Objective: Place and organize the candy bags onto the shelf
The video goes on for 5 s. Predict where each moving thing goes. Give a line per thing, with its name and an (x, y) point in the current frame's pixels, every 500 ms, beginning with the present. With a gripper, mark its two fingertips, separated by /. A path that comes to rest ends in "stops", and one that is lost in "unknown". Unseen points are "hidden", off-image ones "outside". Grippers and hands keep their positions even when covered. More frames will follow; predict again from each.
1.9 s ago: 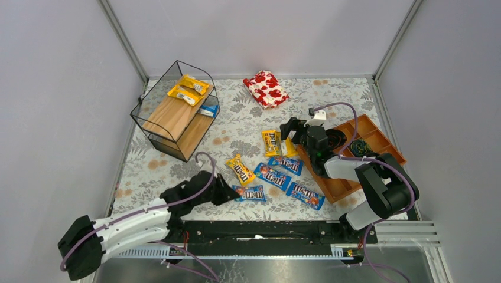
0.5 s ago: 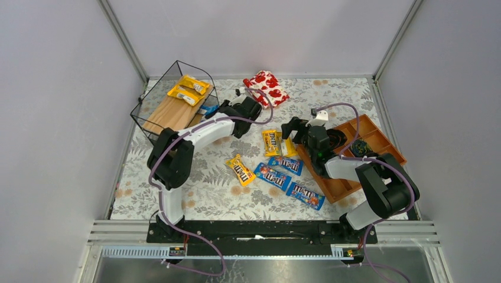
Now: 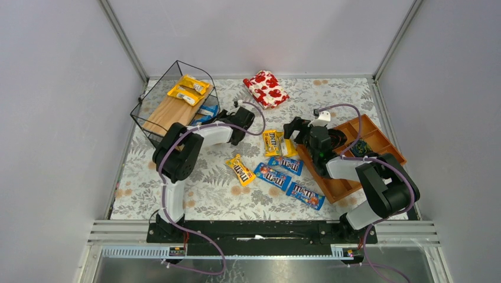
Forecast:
robot's left gripper: (203, 124)/(203, 124) (206, 130)/(206, 130) (207, 125)/(207, 125) (207, 124)/(207, 124) (207, 118)/(213, 128) (220, 127)/(232, 140) (245, 144)/(262, 150) (264, 160)/(274, 156) (268, 161)/(279, 157) (276, 161)/(283, 157) (279, 162)/(281, 160)

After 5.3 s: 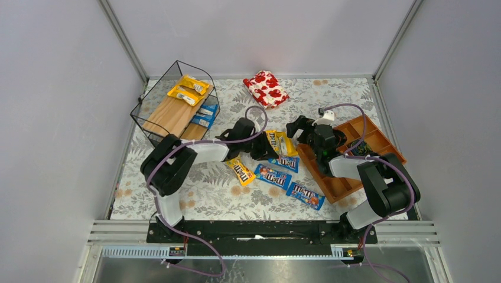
blue M&M's candy bag: (283, 162) (271, 142) hidden (201, 131) (197, 129) (195, 128) stops
robot's left gripper: (277, 158)/(279, 157) (262, 137)/(264, 138) (220, 128)/(221, 129) (200, 130)/(201, 131) (197, 131)/(198, 131) (200, 132)/(201, 133) (199, 131)/(200, 133) (196, 126)/(201, 132) (203, 127)/(213, 138) (227, 133)/(244, 139) (248, 169)/(261, 170)

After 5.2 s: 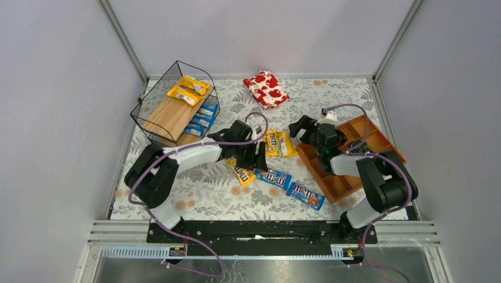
blue M&M's candy bag: (272, 177) (272, 177) (277, 178) (285, 179) (291, 179) (292, 173) (287, 163) hidden hidden hidden hidden
blue M&M's candy bag: (305, 195) (305, 195) (309, 198) (312, 200) stops
robot's left gripper: (254, 169)/(267, 170) (255, 166)/(267, 167) (263, 171)/(271, 169) (269, 174)/(273, 171) (282, 176)/(285, 173) (284, 171)/(285, 170) (272, 142)/(273, 142) (218, 138)/(218, 138) (196, 141)/(196, 141) stops

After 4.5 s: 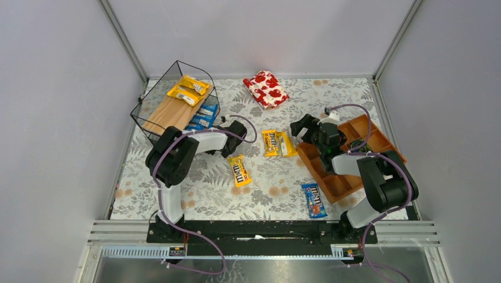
robot's left gripper: (193, 144)/(193, 144) (193, 142)/(193, 142) (193, 138)/(193, 138) (191, 136)/(194, 139) (195, 134)/(203, 143) (207, 138)/(222, 147) (242, 165)/(257, 177) (242, 174)/(251, 186) (237, 169)/(242, 176) (241, 172)/(241, 172) (249, 150)/(249, 150)

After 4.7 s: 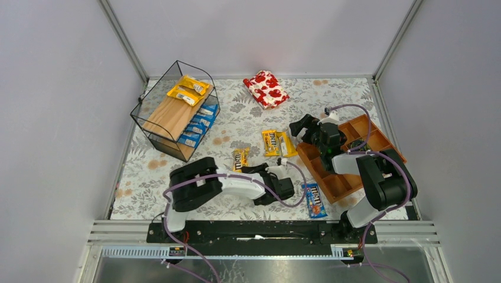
yellow M&M's candy bag: (240, 163) hidden hidden (165, 100) (165, 111) (170, 112) (173, 109) stops
robot's left gripper: (243, 167)/(243, 167) (240, 127)/(240, 127) (173, 96)/(173, 96) (162, 102)/(162, 102) (167, 114)/(167, 114) (178, 115)/(178, 115) (183, 111)/(187, 112) (185, 108)/(189, 109) (185, 106)/(197, 109) (222, 117)/(239, 120) (283, 184)/(293, 183)

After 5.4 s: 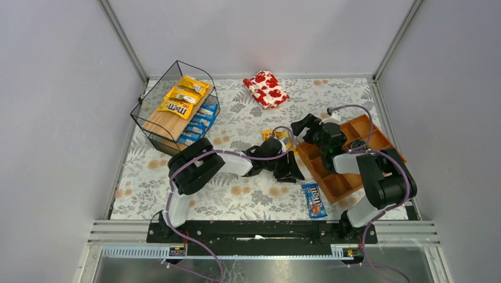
blue M&M's candy bag: (314, 201) (315, 201) (316, 201) (316, 202) (318, 204) (315, 204) (282, 185) (241, 162) (203, 142) (187, 138) (184, 142)
robot's left gripper: (297, 181)/(304, 179) (305, 189)/(310, 187) (306, 190)/(311, 187) (307, 188)/(310, 187) (310, 193)/(313, 192) (310, 193)/(310, 193) (272, 154)/(272, 154) (214, 145)/(214, 145) (208, 135)/(208, 135) (193, 132)/(193, 132) (192, 144)/(192, 144)

